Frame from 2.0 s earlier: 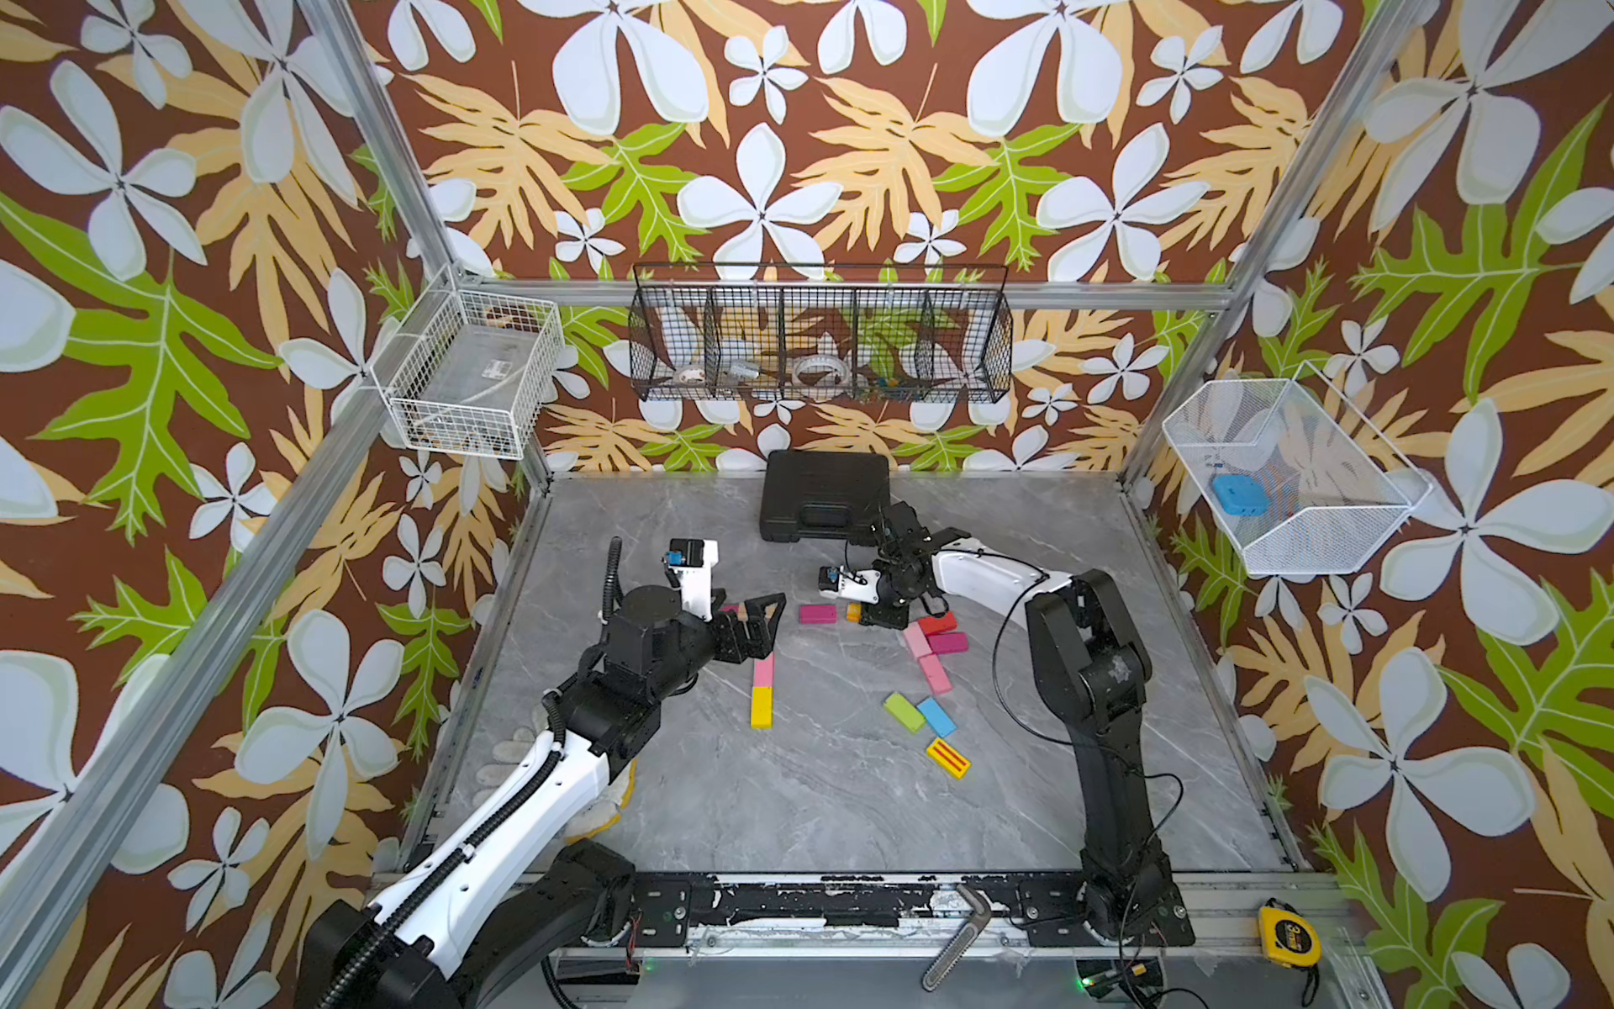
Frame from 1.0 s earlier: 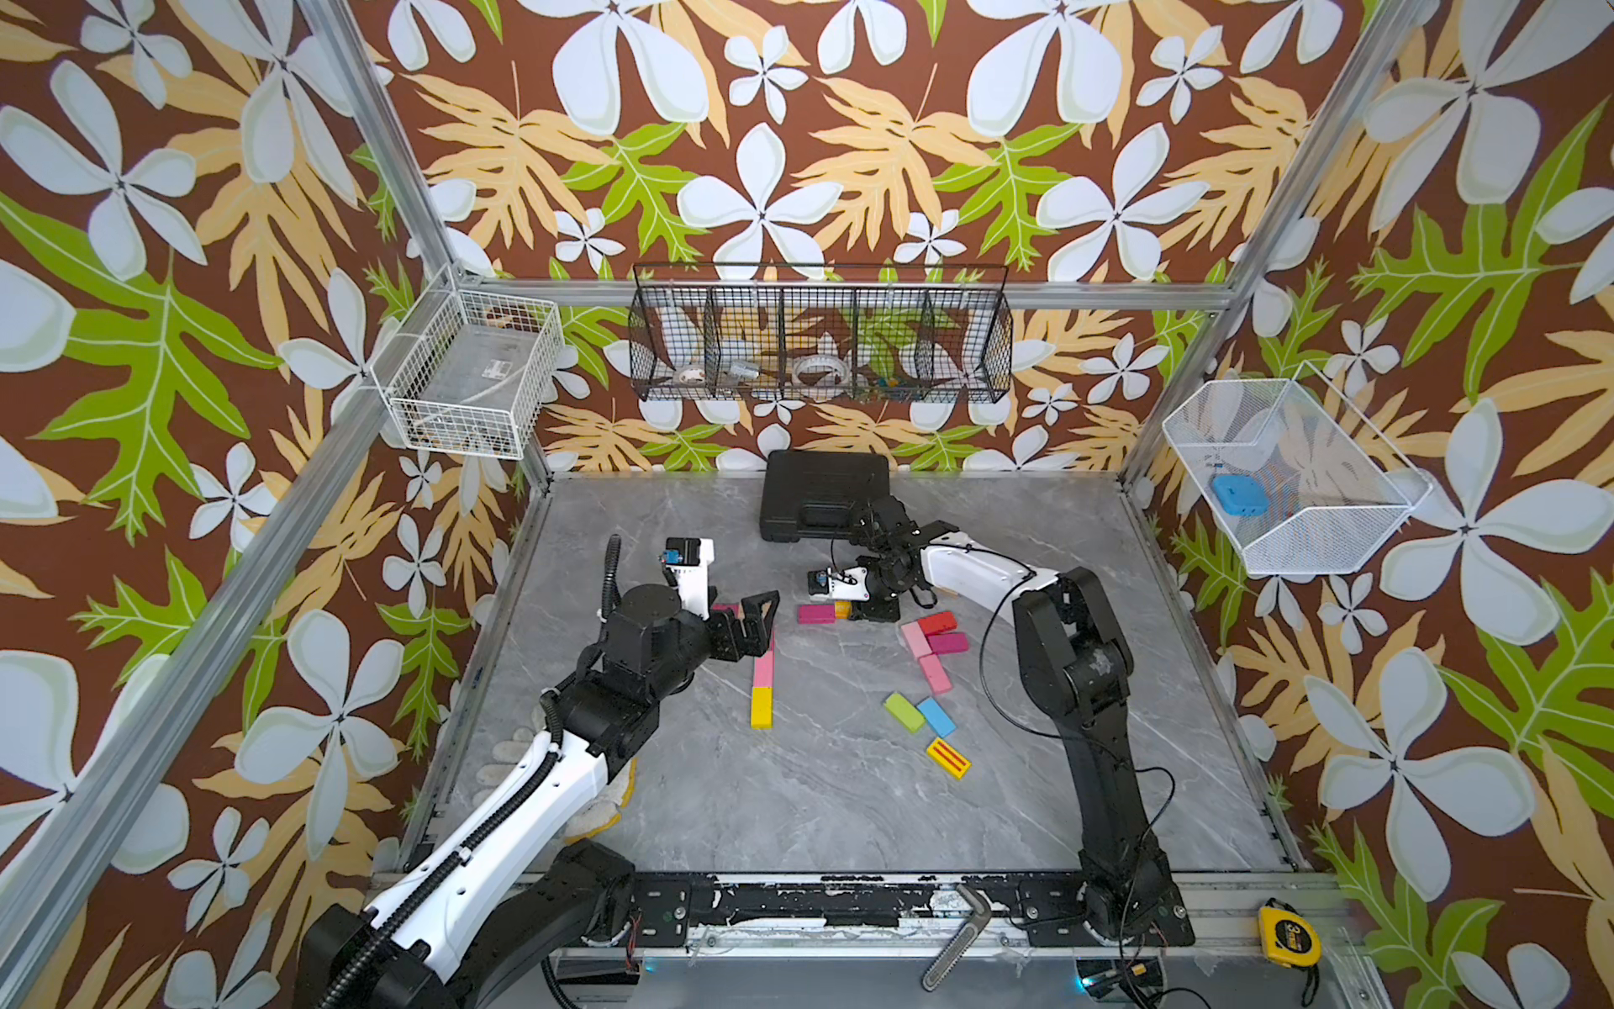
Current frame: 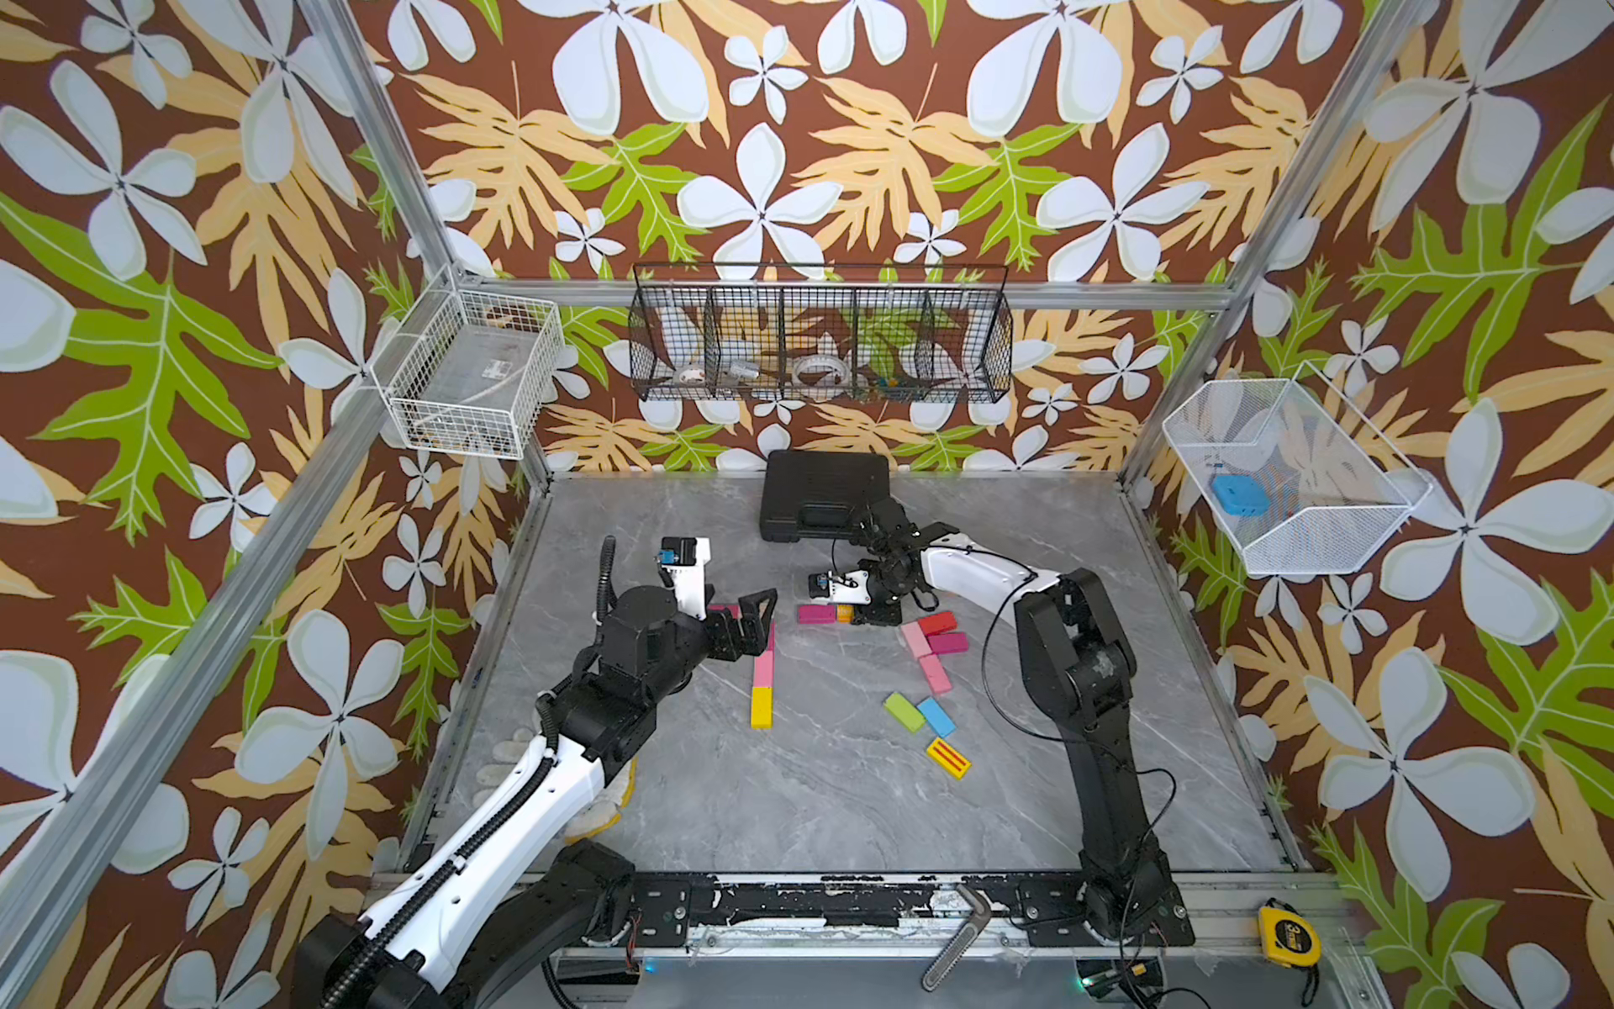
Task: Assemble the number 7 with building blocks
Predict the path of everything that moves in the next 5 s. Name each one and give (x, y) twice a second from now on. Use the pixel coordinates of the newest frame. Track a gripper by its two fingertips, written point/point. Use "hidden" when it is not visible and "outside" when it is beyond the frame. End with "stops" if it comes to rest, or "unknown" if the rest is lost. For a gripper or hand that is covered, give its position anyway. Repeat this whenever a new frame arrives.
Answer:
robot's right gripper: (854, 624)/(853, 610) (851, 626)/(851, 612) (851, 626)/(850, 612) (848, 628)/(847, 610) (849, 629)/(848, 605) (857, 639)/(857, 608) (868, 613)/(886, 586) (870, 636)/(888, 622) (864, 639)/(877, 630) stops

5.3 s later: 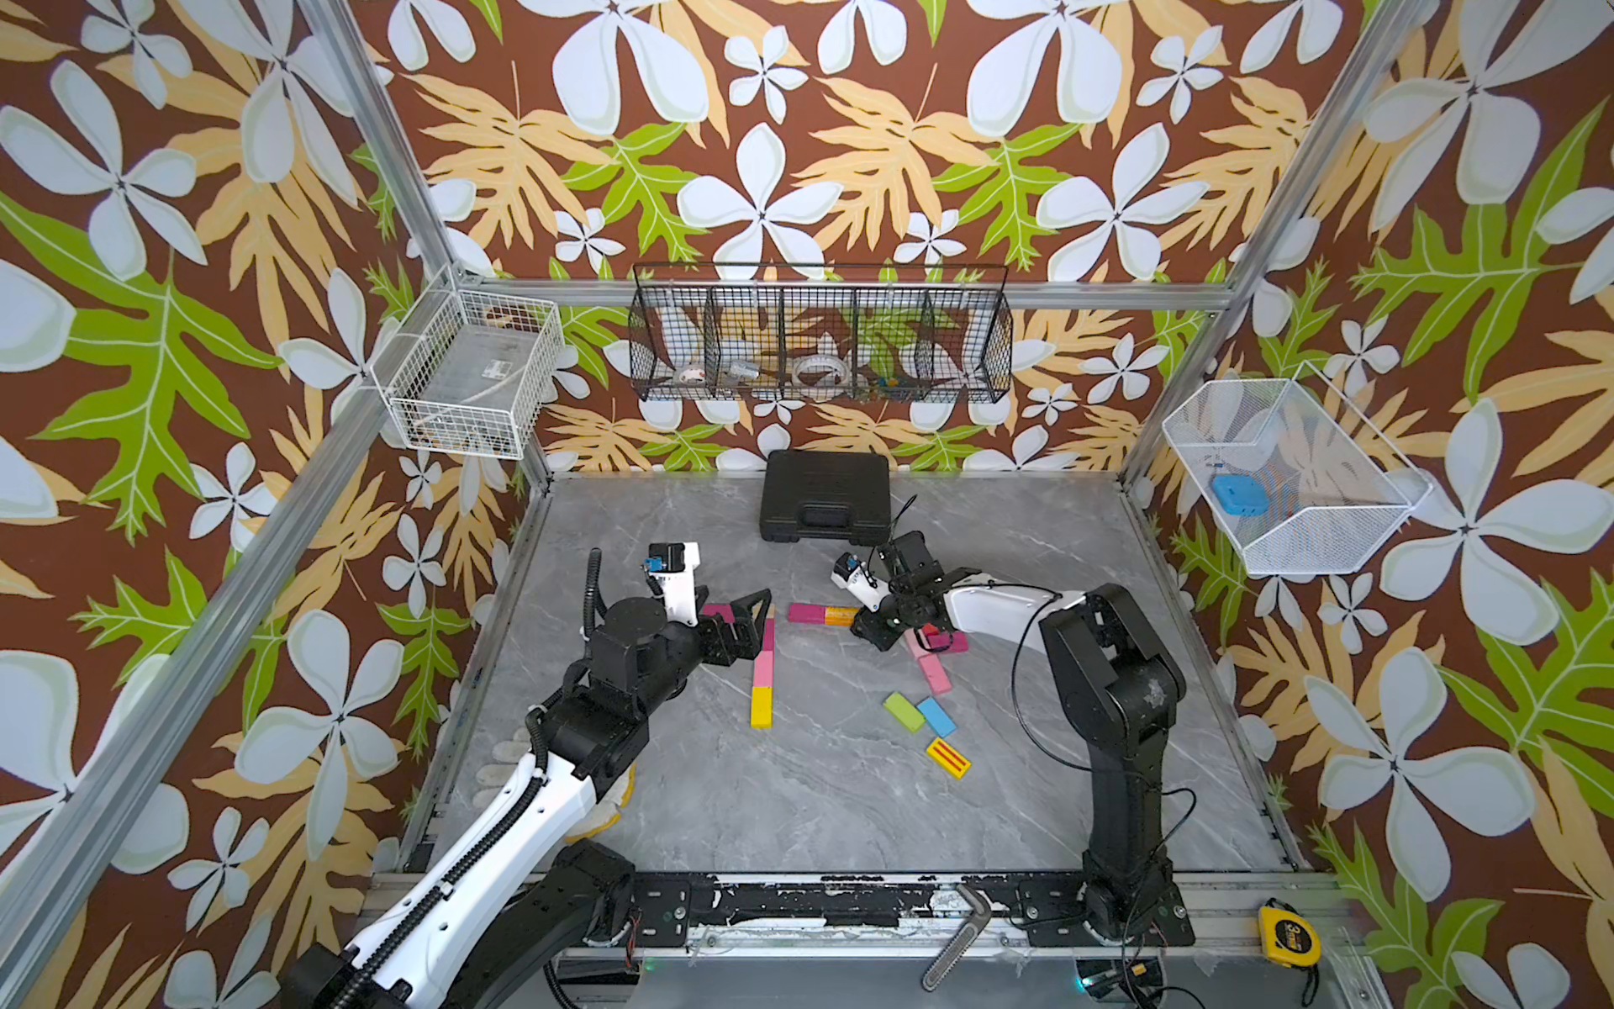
robot's left gripper: (708, 590)/(767, 594) (707, 590)/(767, 594) (765, 591)/(775, 591) (787, 599)/(790, 599) (784, 610)/(786, 610) (782, 608)/(784, 608) (782, 610)/(784, 611) stops
robot's right gripper: (854, 630)/(863, 620) (852, 625)/(863, 613) (880, 599)/(897, 587) (897, 601)/(917, 588) (901, 600)/(921, 587) (900, 600)/(920, 586) (901, 601)/(920, 587) (901, 602)/(920, 588) (901, 602)/(920, 588) (901, 604)/(920, 590) (906, 619)/(927, 607)

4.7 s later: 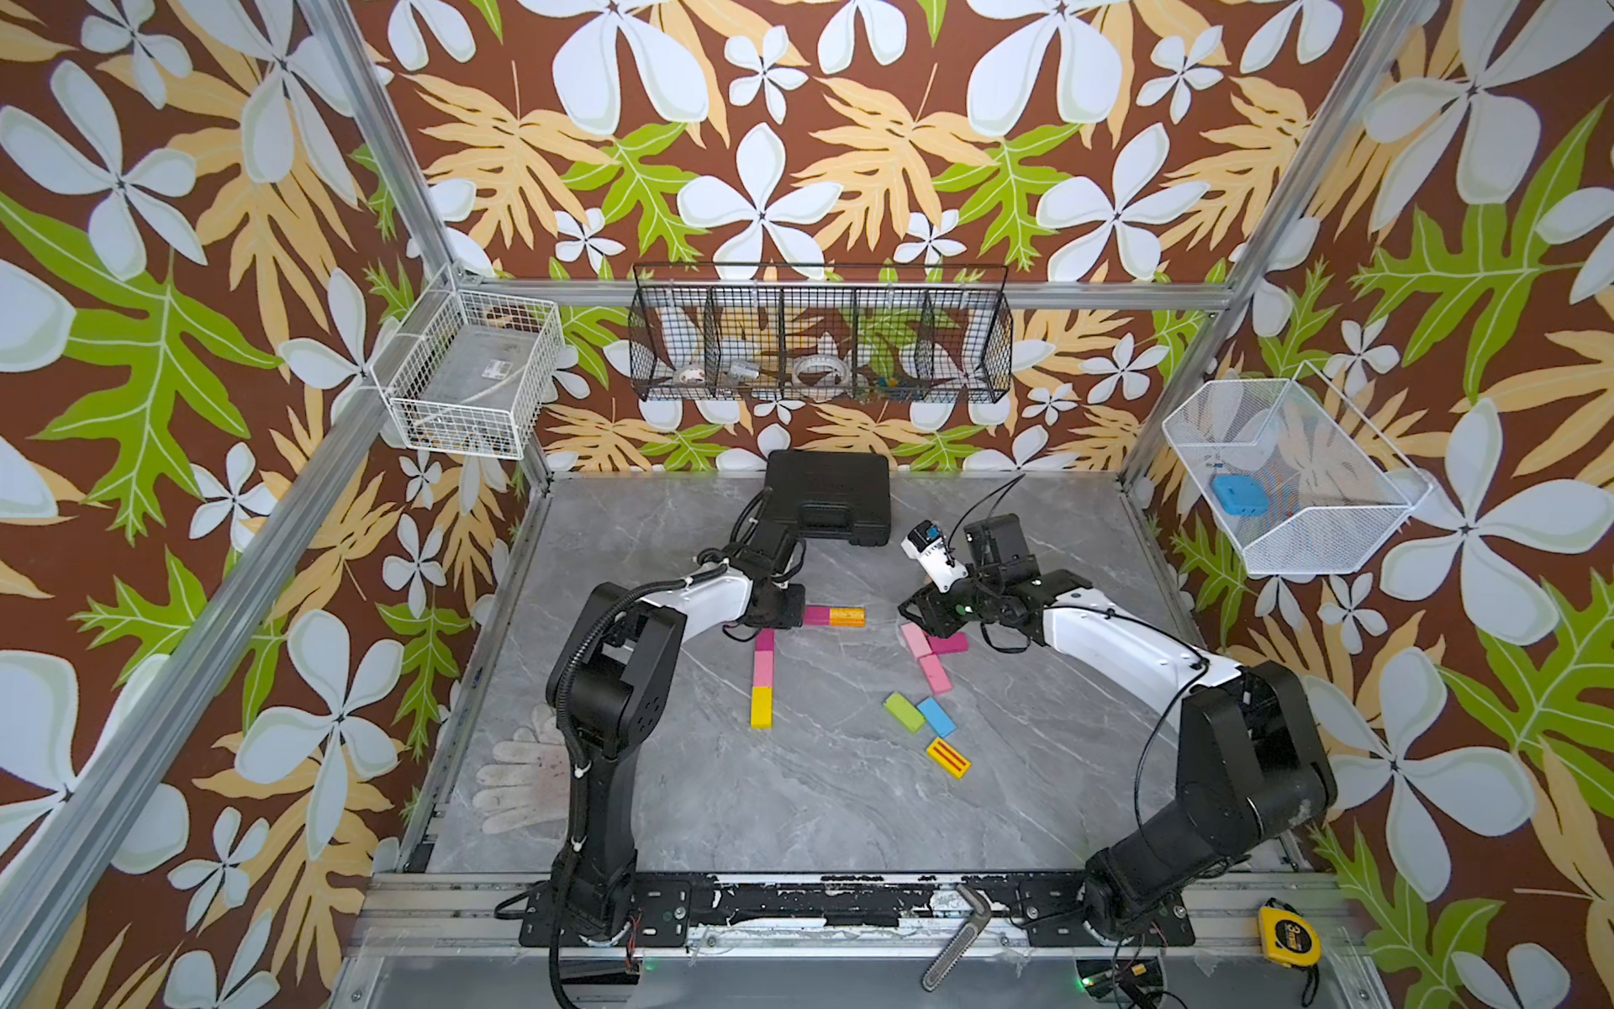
light pink block: (915, 641) (915, 641) (913, 641) hidden (903, 646) (886, 653) (879, 655) (878, 658) (878, 658) (874, 655) (866, 650)
robot's left gripper: (784, 615)/(793, 616) (784, 611)/(797, 612) (773, 588)/(807, 589) (766, 590)/(807, 590) (768, 590)/(809, 590) (772, 583)/(813, 582) (772, 584)/(813, 583) (769, 597)/(809, 596) stops
robot's right gripper: (901, 610)/(920, 596) (908, 629)/(930, 618) (909, 647)/(933, 636) (901, 649)/(923, 640) (898, 650)/(907, 647) (874, 662)/(884, 661) (877, 666)/(900, 658) (879, 679)/(895, 662) (888, 684)/(899, 663) (877, 674)/(884, 651) (871, 668)/(878, 647)

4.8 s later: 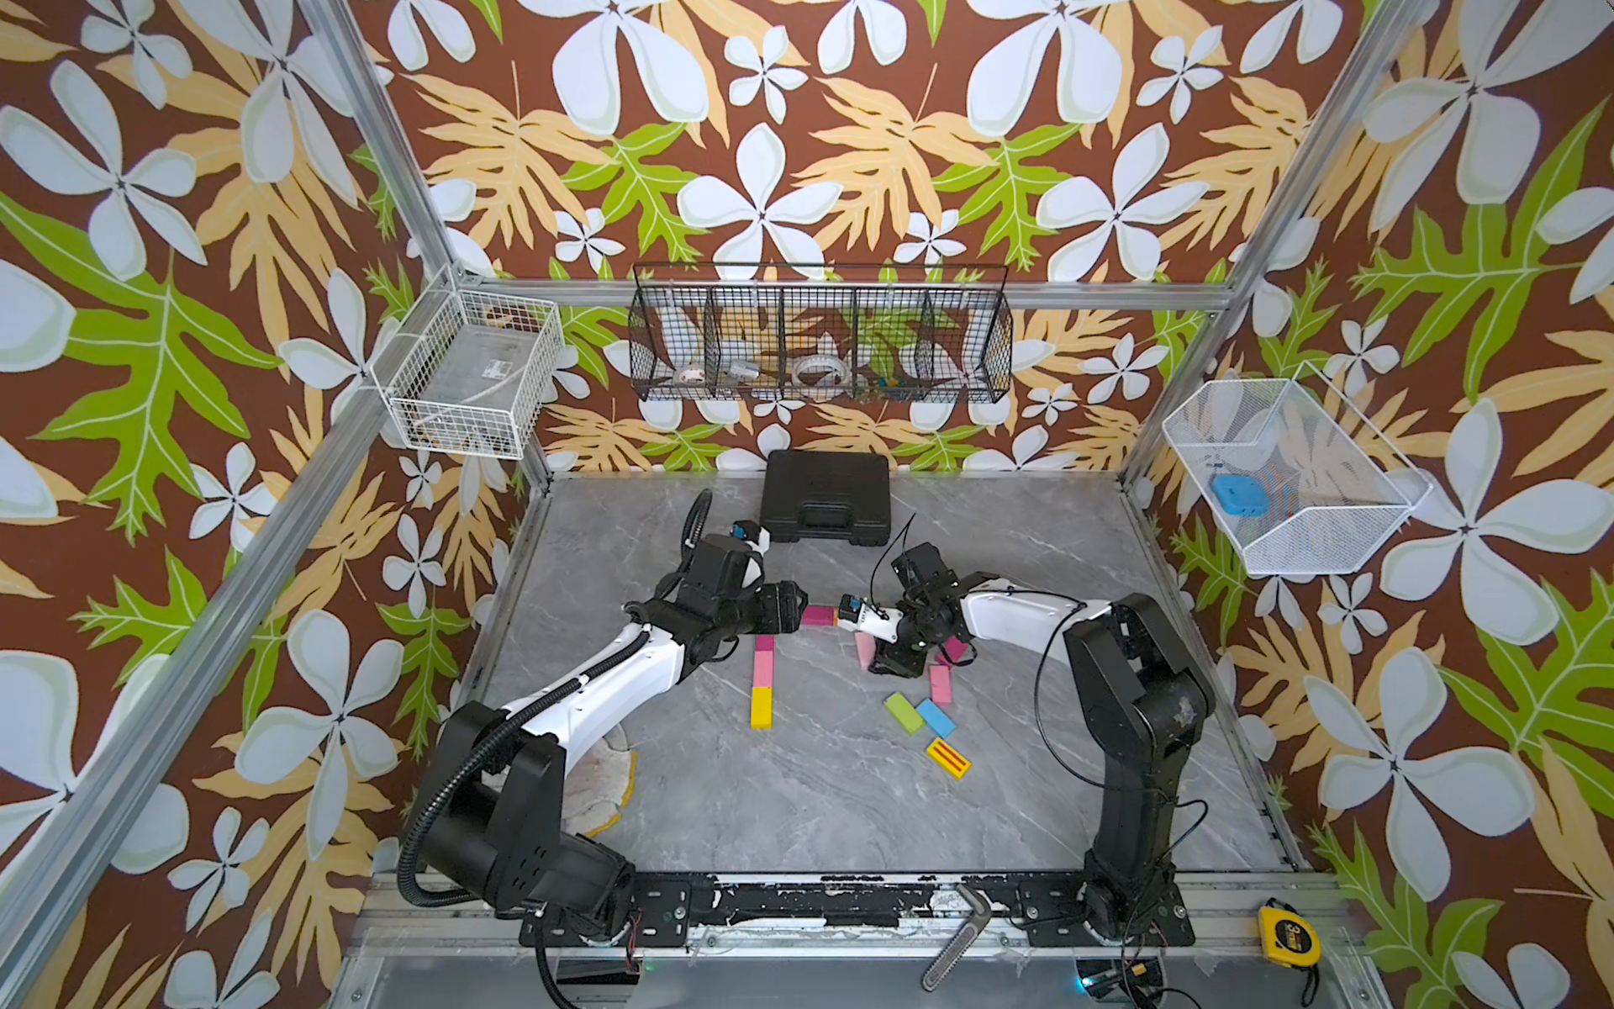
pink block: (941, 684) (941, 684) (941, 684) (941, 684) (941, 684) (941, 684) (941, 684) (941, 684) hidden hidden (860, 691)
robot's right gripper: (873, 670)/(879, 648) (872, 673)/(880, 651) (868, 668)/(875, 649) (870, 674)/(878, 653) (867, 683)/(873, 668) (877, 681)/(884, 665) (916, 641)/(943, 628) (931, 682)/(963, 678) (925, 681)/(942, 679) (895, 653)/(908, 651) (850, 692)/(863, 692)

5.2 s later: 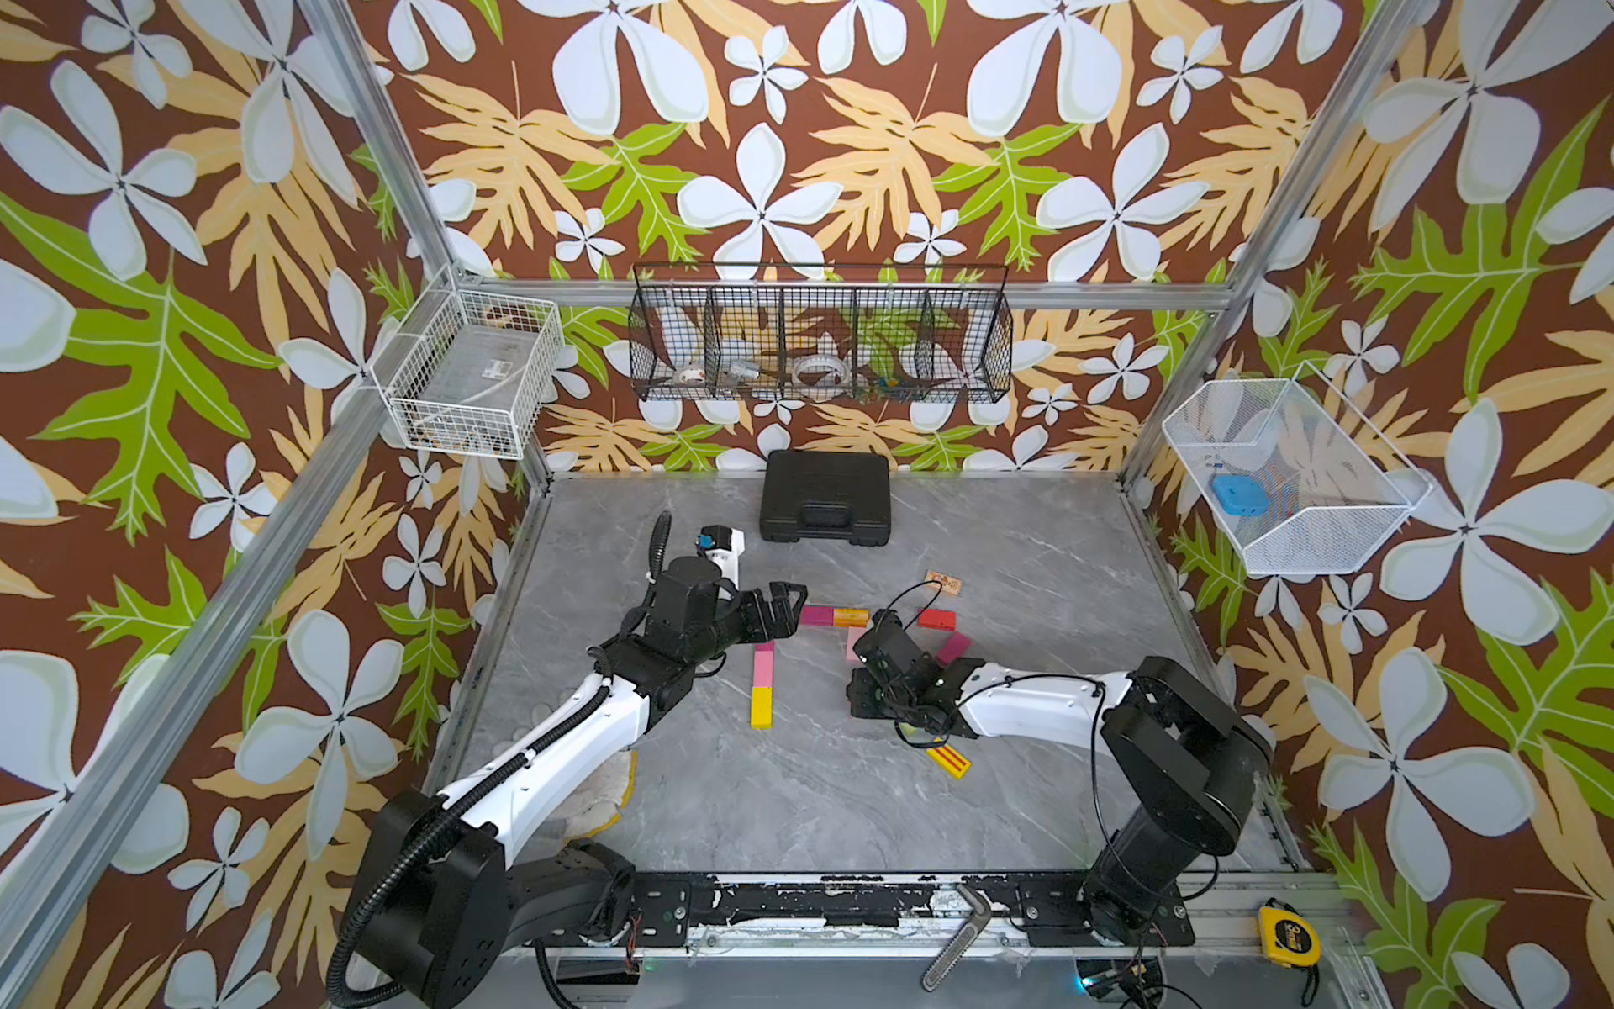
green block: hidden (903, 716) (903, 716) hidden hidden hidden (868, 734) (868, 732) (867, 726) stops
robot's right gripper: (852, 690)/(866, 690) (843, 674)/(870, 674) (875, 699)/(906, 688) (886, 712)/(909, 701) (889, 732)/(903, 728) (859, 725)/(873, 724) (863, 724)/(890, 718) (877, 770)/(895, 758) (860, 761)/(874, 748) (865, 748)/(880, 735) (873, 742)/(888, 729)

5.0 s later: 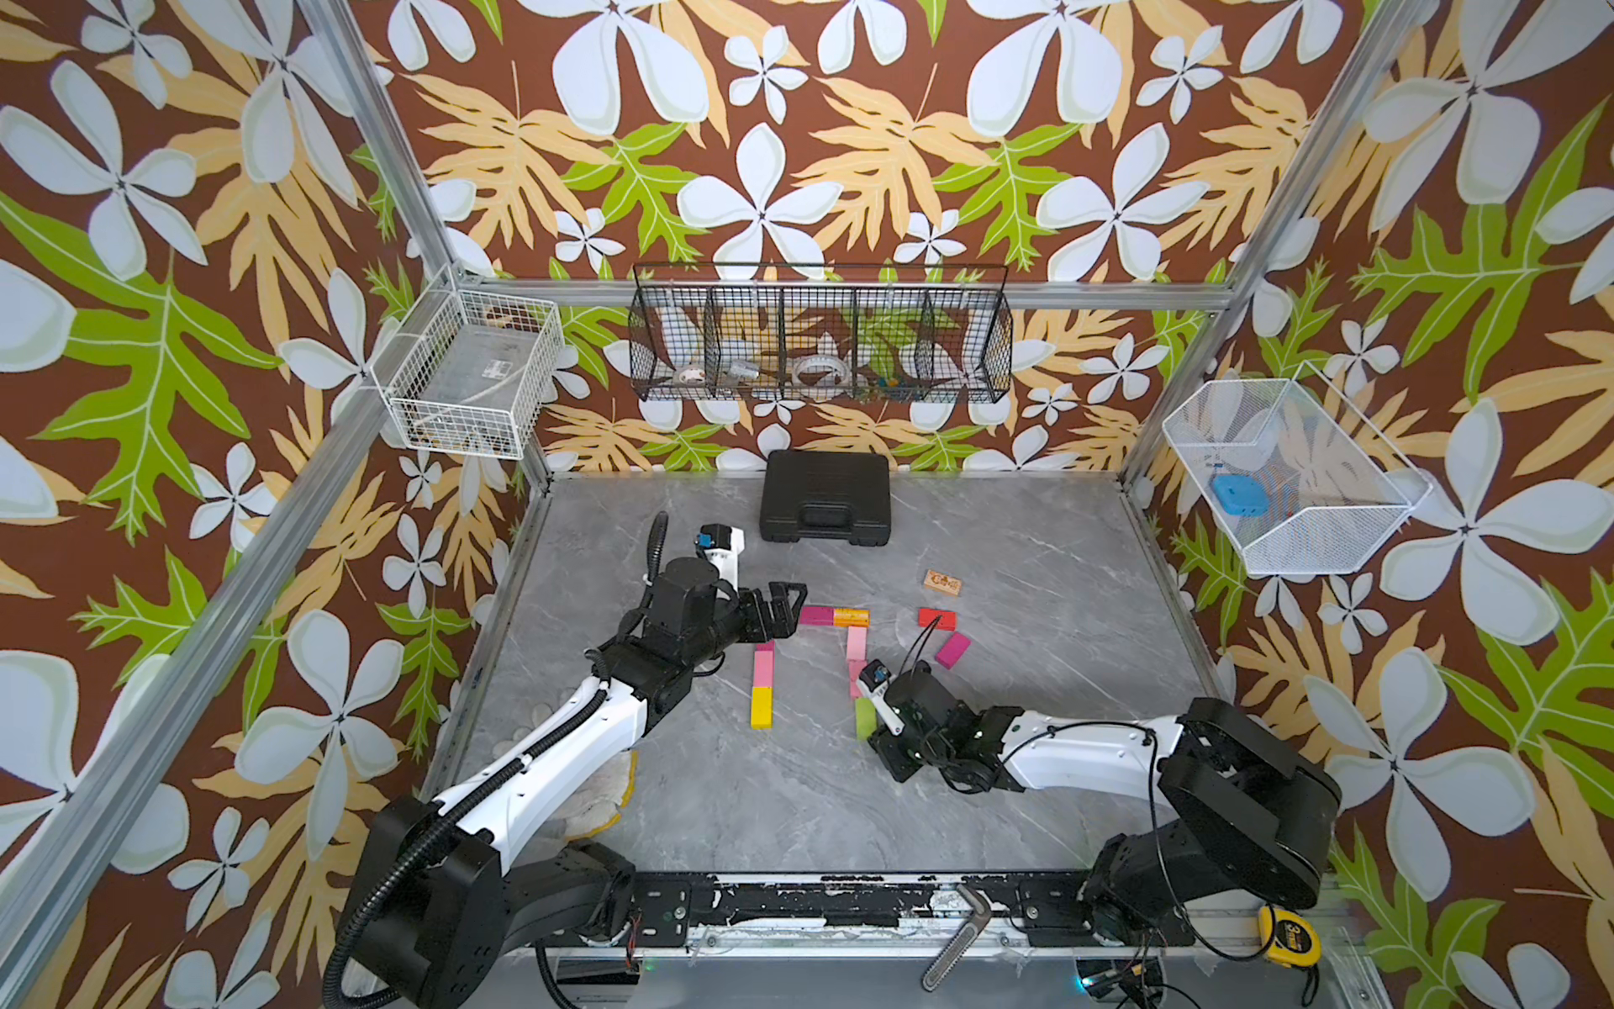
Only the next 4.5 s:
robot's left gripper: (751, 593)/(805, 590) (751, 591)/(805, 588) (790, 609)/(828, 608) (830, 640)/(848, 640) (830, 639)/(844, 639) (829, 646)/(843, 646) (832, 645)/(847, 646) (833, 644)/(848, 646) (823, 654)/(837, 655) (829, 673)/(843, 674)
robot's right gripper: (872, 742)/(888, 729) (875, 738)/(892, 724) (897, 680)/(915, 673) (883, 657)/(899, 653) (884, 654)/(899, 650) (886, 651)/(901, 647) (886, 656)/(900, 652) (884, 653)/(898, 650) (884, 653)/(899, 649) (894, 676)/(908, 672)

